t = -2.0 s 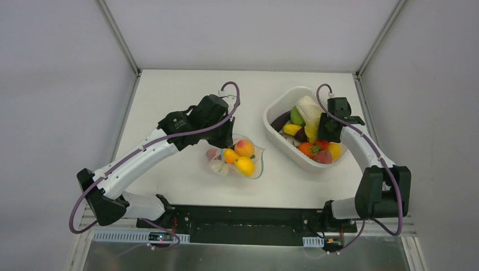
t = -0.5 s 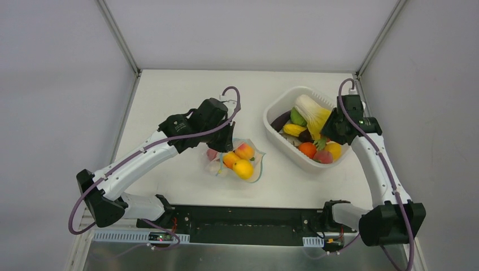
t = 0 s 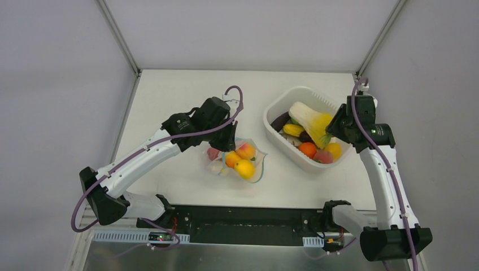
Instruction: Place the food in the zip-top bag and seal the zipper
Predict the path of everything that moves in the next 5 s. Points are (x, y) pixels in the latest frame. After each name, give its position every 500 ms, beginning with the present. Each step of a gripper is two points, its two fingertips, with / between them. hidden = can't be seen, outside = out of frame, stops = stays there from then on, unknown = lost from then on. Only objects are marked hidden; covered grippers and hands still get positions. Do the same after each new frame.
clear zip-top bag with blue zipper: (236, 160) (236, 160) (236, 159) (237, 158) (236, 157) (230, 159) (230, 154) (228, 161) (227, 166) (230, 159) (224, 160)
orange carrot with green leaves: (325, 130) (309, 113) (289, 125) (265, 151) (255, 154) (244, 145) (238, 137) (234, 137) (233, 139) (232, 145) (229, 146)
white and yellow napa cabbage: (311, 122) (299, 132) stops
yellow lemon: (245, 169) (245, 169) (247, 168) (250, 164) (251, 163) (250, 153) (249, 144) (244, 145) (243, 146) (247, 153) (242, 155)
robot's right gripper: (330, 128)/(338, 132) (307, 120)/(313, 123) (290, 133)/(294, 132) (267, 161)/(270, 158) (259, 166)/(265, 163) (241, 147)/(248, 146) (235, 138)/(242, 138) (226, 139)/(238, 138) (233, 140)/(243, 138) (232, 150)/(235, 149) (229, 152)/(233, 151)

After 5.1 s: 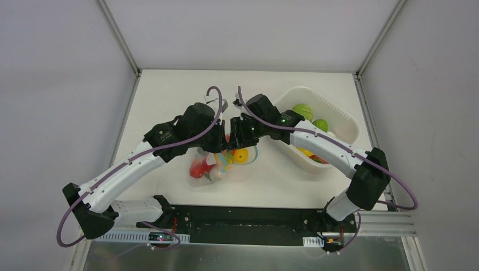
clear zip-top bag with blue zipper: (222, 160) (224, 160) (219, 162) (212, 165) (209, 164) (209, 159) (214, 158) (216, 156) (214, 157) stops
orange carrot with green leaves: (228, 146) (229, 147) (226, 149) (224, 156) (219, 158) (217, 155) stops
yellow lemon: (240, 155) (242, 156) (238, 160) (232, 164) (227, 166) (227, 157) (231, 154) (231, 150) (229, 150) stops
robot's left gripper: (229, 146)/(229, 146) (229, 144)/(229, 144) (227, 150)/(228, 150) (222, 152)/(223, 152) (217, 155)/(217, 155) (214, 146)/(214, 146) stops
robot's right gripper: (227, 149)/(234, 147) (229, 153)/(237, 152) (224, 157)/(228, 157) (219, 155)/(227, 157) (214, 164)/(220, 165) (235, 156)/(244, 157) (245, 161)/(255, 163) (244, 151)/(251, 154) (243, 150)/(250, 153) (242, 143)/(249, 147) (241, 147)/(248, 151)

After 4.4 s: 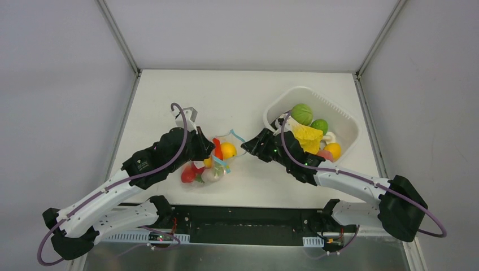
clear zip-top bag with blue zipper: (213, 158) (212, 160) (212, 160) (211, 161) (216, 157) (225, 150) (232, 156) (248, 174) (245, 184) (243, 181) (243, 180)
orange carrot with green leaves: (218, 151) (219, 152) (218, 153) (218, 153) (218, 151) (219, 148) (228, 156) (252, 184) (256, 191) (253, 187) (252, 186)
yellow lemon: (228, 151) (228, 153) (228, 153) (228, 153) (228, 149) (229, 140) (236, 149) (243, 170) (246, 184) (239, 180) (238, 180)
robot's left gripper: (215, 144)/(215, 144) (216, 144)/(216, 144) (214, 144)/(214, 144) (215, 145)/(215, 145) (216, 146)/(216, 146) (213, 143)/(228, 146) (191, 137)/(211, 146) (188, 134)/(209, 147) (221, 154)/(229, 179) (221, 157)/(225, 183) (220, 161)/(225, 185)
robot's right gripper: (242, 145)/(250, 149) (241, 146)/(248, 150) (246, 145)/(256, 150) (239, 152)/(245, 156) (235, 147)/(235, 147) (231, 135)/(231, 135) (242, 142)/(242, 142) (250, 157)/(250, 157) (247, 163)/(247, 163) (241, 158)/(241, 158) (238, 161)/(238, 161)

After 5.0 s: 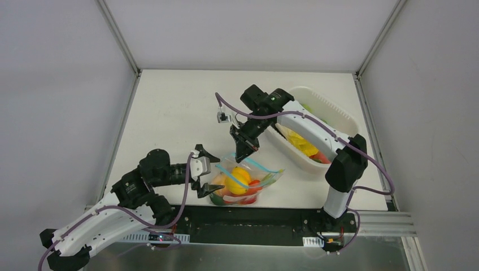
clear zip-top bag with blue zipper: (242, 180) (242, 180) (240, 178) (236, 176) (234, 174) stops
orange carrot with green leaves: (251, 186) (249, 187) (247, 186) (246, 183) (242, 180) (240, 179) (238, 179) (237, 180) (237, 179) (238, 176) (240, 174)
yellow lemon: (238, 180) (237, 178) (236, 174) (234, 171) (231, 170) (228, 169) (227, 169) (225, 168) (225, 168) (225, 166) (227, 164)
robot's left gripper: (221, 161)/(225, 185) (225, 165)/(227, 172) (224, 166)/(224, 166) (221, 163)/(221, 163) (219, 161)/(219, 161) (216, 160)/(216, 160) (215, 160)/(215, 160) (213, 160)/(213, 160) (212, 159)/(212, 159) (210, 158)/(210, 158) (201, 157)/(204, 161)
robot's right gripper: (238, 161)/(238, 161) (237, 162)/(237, 162) (241, 159)/(245, 149) (266, 162)/(275, 150) (265, 172)/(272, 160) (261, 179)/(267, 166) (265, 174)/(266, 170) (262, 170)/(262, 168) (262, 174)/(262, 172) (263, 171)/(263, 171) (267, 163)/(267, 163)

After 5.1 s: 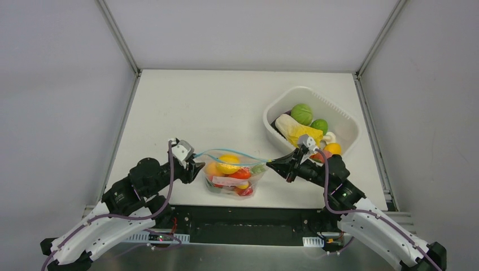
robot's left gripper: (198, 155)/(205, 162) (198, 147)/(209, 160) (199, 154)/(199, 154) (192, 143)/(206, 159) (243, 140)/(250, 164) (269, 156)/(271, 170) (272, 159)/(273, 165) (272, 160)/(273, 167) (272, 164)/(272, 164) (271, 163)/(271, 163) (261, 163)/(261, 163)

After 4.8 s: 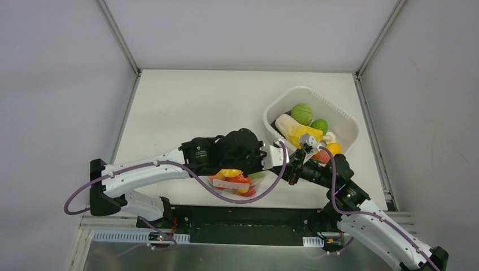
clear zip-top bag with blue zipper: (235, 175) (234, 177) (234, 178) (234, 178) (236, 176) (239, 173) (240, 171) (239, 169) (235, 155) (228, 151) (218, 177)
orange carrot with green leaves: (241, 178) (240, 178) (242, 179) (242, 179) (244, 177) (249, 173) (252, 170) (251, 168) (243, 155) (232, 152) (222, 184)
yellow lemon: (231, 170) (228, 171) (230, 172) (230, 172) (232, 169) (235, 166) (237, 164) (237, 161) (229, 149) (216, 150) (204, 183)
robot's left gripper: (266, 163)/(266, 163) (253, 162)/(253, 163) (255, 167)/(255, 167) (256, 168)/(256, 168) (245, 162)/(245, 162) (225, 158)/(225, 158) (212, 154)/(212, 154) (205, 154)/(205, 154) (185, 142)/(206, 158) (166, 146)/(188, 156) (170, 144)/(193, 155)
robot's right gripper: (267, 166)/(267, 166) (266, 166)/(266, 166) (261, 171)/(265, 162) (262, 164)/(262, 164) (266, 160)/(266, 160) (269, 154)/(269, 154) (271, 151)/(271, 151) (271, 150)/(271, 150) (253, 130)/(253, 130) (235, 120)/(235, 120) (240, 181)/(241, 167)

